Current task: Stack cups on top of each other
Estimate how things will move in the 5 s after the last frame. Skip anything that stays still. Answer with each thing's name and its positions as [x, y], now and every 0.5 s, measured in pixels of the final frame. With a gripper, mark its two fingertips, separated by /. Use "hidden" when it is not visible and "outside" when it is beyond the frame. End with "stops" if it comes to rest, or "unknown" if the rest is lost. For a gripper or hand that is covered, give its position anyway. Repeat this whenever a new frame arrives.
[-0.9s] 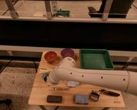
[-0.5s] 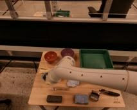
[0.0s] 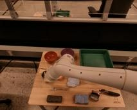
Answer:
dark shiny cup: [46, 76] [44, 74] [44, 73] [44, 73] [45, 73] [44, 73] [44, 74] [44, 74] stops
robot's right gripper: [45, 79]/[45, 77] [43, 78]/[43, 76] [42, 76]/[42, 75] [42, 76]/[43, 74] [43, 75]/[43, 74] [42, 75]/[42, 74] [42, 76]/[42, 75] [43, 76]/[43, 75] [43, 76]/[43, 75] [43, 77]/[44, 73] [43, 82]/[44, 69]

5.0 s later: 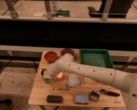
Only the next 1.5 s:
robot's right gripper: [43, 82]/[44, 69] [42, 83]/[44, 67] [41, 82]/[43, 66] [43, 83]/[46, 68]

